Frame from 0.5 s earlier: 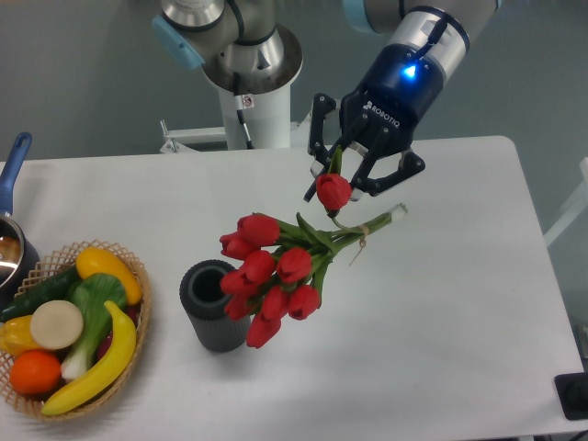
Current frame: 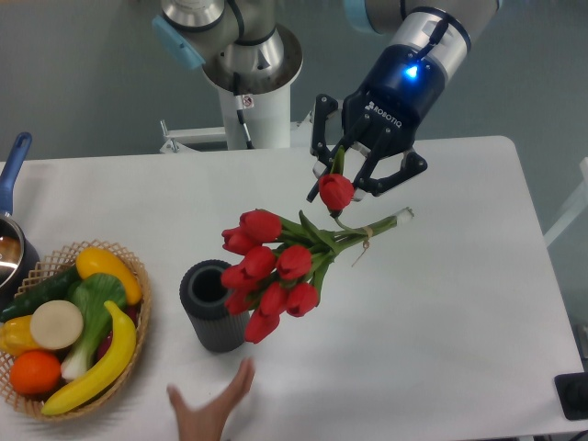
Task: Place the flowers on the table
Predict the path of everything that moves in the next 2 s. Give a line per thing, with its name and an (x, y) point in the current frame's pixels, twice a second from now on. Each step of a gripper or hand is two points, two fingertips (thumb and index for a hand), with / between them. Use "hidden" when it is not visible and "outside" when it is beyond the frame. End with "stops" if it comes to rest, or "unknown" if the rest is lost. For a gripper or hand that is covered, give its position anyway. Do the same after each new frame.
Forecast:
red tulip bouquet: (291, 255) (324, 273) (356, 311) (359, 319) (361, 317)
dark gray ribbed vase: (214, 305) (214, 305) (213, 327) stops
human hand: (171, 389)/(247, 361) (181, 340)/(250, 313) (190, 355)/(249, 325) (187, 412)/(233, 381) outside
gripper: (335, 217)/(309, 200) (371, 233)/(346, 218) (395, 273)/(372, 261) (396, 289)/(374, 278) (403, 292)/(383, 282)

